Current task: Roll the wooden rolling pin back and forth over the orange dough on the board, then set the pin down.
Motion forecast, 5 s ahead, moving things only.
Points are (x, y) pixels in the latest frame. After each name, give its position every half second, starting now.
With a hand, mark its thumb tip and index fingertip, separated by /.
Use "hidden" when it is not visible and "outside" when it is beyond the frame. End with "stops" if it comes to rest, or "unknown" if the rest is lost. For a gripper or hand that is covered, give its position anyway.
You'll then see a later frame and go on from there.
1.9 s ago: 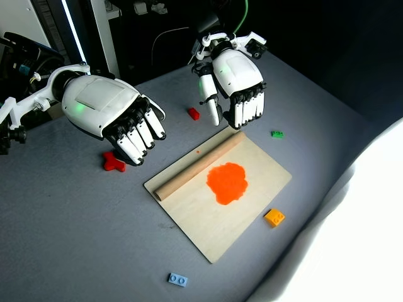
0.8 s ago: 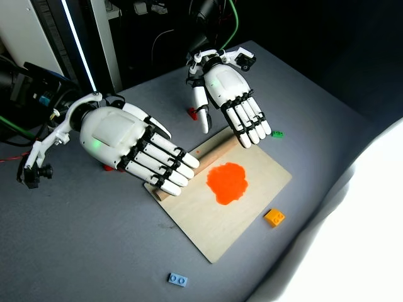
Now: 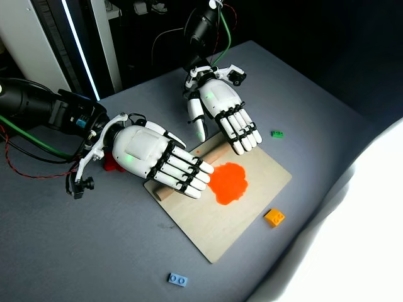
wooden rolling pin: (200, 165) (200, 165) (200, 165) (200, 165) (200, 166) (201, 166) (202, 168) (204, 169) (205, 171) (207, 175) (210, 179)
left robot hand: (185, 147)/(212, 171) (189, 149)/(216, 172) (192, 151)/(219, 174) (196, 152)/(222, 174) (198, 153)/(224, 177) (200, 158)/(224, 184) (202, 159)/(226, 186) (204, 161)/(228, 187) (206, 162)/(230, 189) (208, 166)/(232, 193) (210, 169)/(234, 197)
right robot hand: (203, 141)/(241, 154) (204, 144)/(241, 156) (204, 147)/(241, 158) (204, 149)/(241, 160) (204, 150)/(240, 162) (206, 153)/(242, 165) (207, 155)/(244, 167) (209, 157)/(245, 170) (210, 159)/(247, 173) (212, 162)/(249, 176) (214, 166)/(252, 180)

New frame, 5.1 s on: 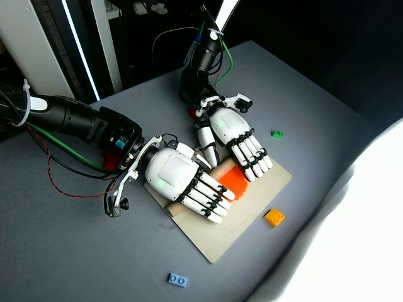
wooden rolling pin: (211, 179) (213, 183) (216, 186) (218, 190) (220, 193) (221, 198) (222, 201) (225, 204) (227, 207) (228, 210) (229, 211)
left robot hand: (210, 169)/(234, 198) (213, 174)/(236, 203) (215, 176)/(238, 206) (217, 178)/(241, 210) (220, 183)/(243, 215) (221, 186)/(245, 219) (224, 189)/(248, 222) (226, 192)/(250, 226) (228, 195)/(251, 229) (230, 198)/(252, 233) (232, 199)/(252, 234)
right robot hand: (215, 167)/(253, 181) (217, 170)/(255, 184) (219, 173)/(258, 188) (223, 176)/(263, 190) (228, 178)/(268, 192) (231, 181)/(272, 194) (233, 183)/(274, 196) (235, 186)/(277, 199) (237, 188)/(279, 202) (238, 191)/(278, 206) (239, 193)/(278, 208)

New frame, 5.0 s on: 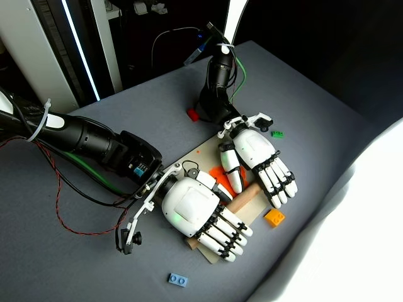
wooden rolling pin: (229, 211) (228, 211) (228, 210) (227, 210) (226, 209) (225, 208) (224, 206) (221, 203) (219, 199) (216, 195) (213, 192)
left robot hand: (232, 199)/(252, 234) (231, 199)/(251, 234) (231, 199)/(251, 233) (231, 198)/(250, 232) (229, 195)/(249, 229) (227, 192)/(247, 226) (223, 190)/(244, 222) (219, 185)/(238, 217) (215, 182)/(235, 214) (212, 180)/(231, 211) (209, 177)/(228, 208)
right robot hand: (239, 193)/(278, 208) (240, 192)/(279, 207) (240, 191)/(279, 206) (240, 190)/(278, 205) (236, 186)/(274, 202) (232, 182)/(270, 198) (230, 179)/(268, 194) (229, 174)/(265, 190) (225, 169)/(261, 185) (222, 164)/(258, 179) (219, 159)/(254, 174)

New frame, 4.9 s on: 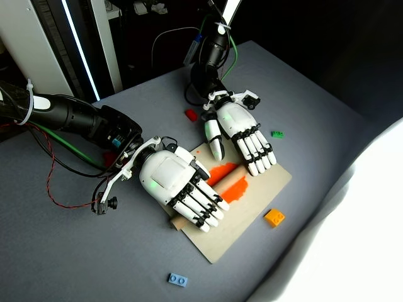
wooden rolling pin: (214, 193) (211, 189) (208, 186) (205, 182) (201, 179) stops
left robot hand: (210, 177)/(229, 208) (207, 175)/(225, 205) (204, 173)/(222, 202) (202, 170)/(220, 200) (201, 168)/(218, 198) (200, 170)/(217, 200) (198, 171)/(214, 201) (197, 171)/(212, 201) (197, 171)/(213, 202) (198, 172)/(213, 203) (201, 172)/(216, 204)
right robot hand: (219, 160)/(255, 175) (217, 155)/(252, 170) (214, 151)/(247, 167) (209, 149)/(241, 166) (205, 146)/(234, 164) (205, 143)/(235, 162) (206, 142)/(236, 161) (208, 141)/(239, 160) (212, 140)/(243, 159) (216, 139)/(248, 160) (219, 139)/(253, 162)

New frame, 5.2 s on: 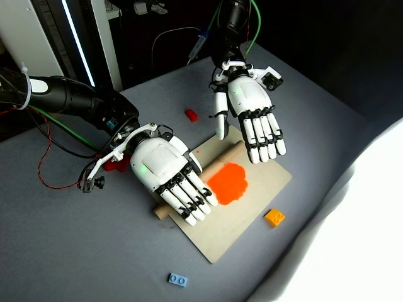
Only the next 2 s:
wooden rolling pin: (201, 179) (196, 172) (192, 165) (189, 161) (188, 161)
left robot hand: (201, 172)/(217, 204) (202, 184)/(217, 225) (202, 196)/(217, 246) (197, 202)/(207, 255) (183, 200)/(183, 245)
right robot hand: (221, 139)/(256, 163) (218, 137)/(252, 164) (215, 135)/(247, 164) (212, 131)/(240, 161) (208, 125)/(228, 150)

